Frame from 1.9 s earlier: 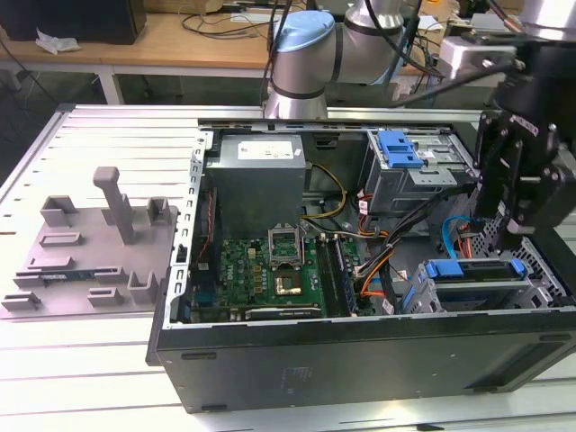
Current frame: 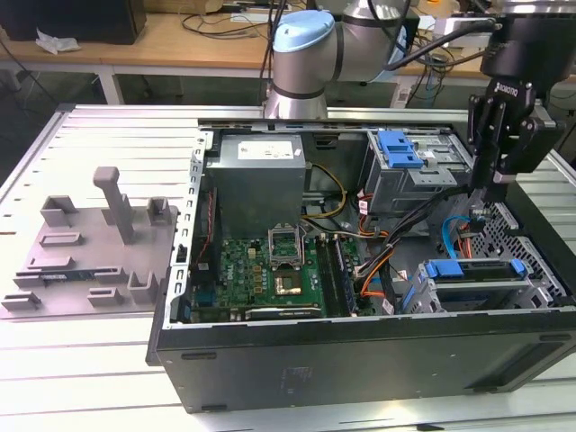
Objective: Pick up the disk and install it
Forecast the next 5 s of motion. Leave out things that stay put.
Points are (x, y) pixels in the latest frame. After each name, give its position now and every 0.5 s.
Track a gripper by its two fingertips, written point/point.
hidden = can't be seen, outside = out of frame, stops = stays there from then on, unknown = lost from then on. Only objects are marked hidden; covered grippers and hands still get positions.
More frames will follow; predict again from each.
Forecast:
gripper: (480, 188)/(493, 200) (482, 193)/(495, 204) (478, 195)/(491, 205) (476, 199)/(489, 210) (476, 202)/(489, 212) (476, 207)/(488, 217) (477, 207)/(487, 215) (478, 210)/(485, 215) stops

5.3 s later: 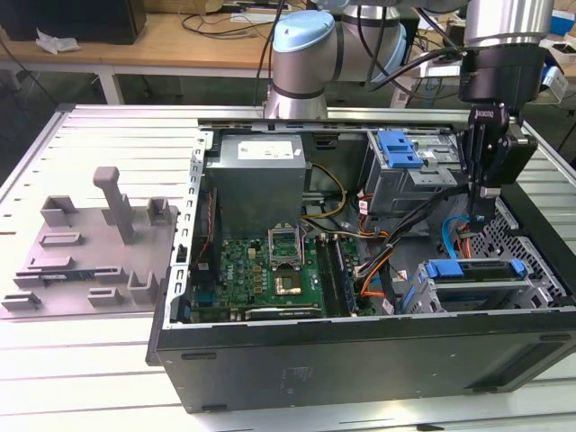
black power connector with orange wires: (478, 214) (479, 216) (481, 218) (483, 220) (485, 225) (488, 234) (491, 242) (493, 243) (495, 245) (492, 243) (491, 242)
gripper: (480, 215)/(483, 217) (481, 215)/(484, 217) (485, 216)/(488, 218) (485, 217)/(488, 219) (490, 224)/(493, 226) (493, 231)/(496, 234) (494, 238)/(497, 242) (498, 242)/(501, 246) (499, 241)/(502, 245) (496, 238)/(499, 243) (495, 236)/(497, 241)

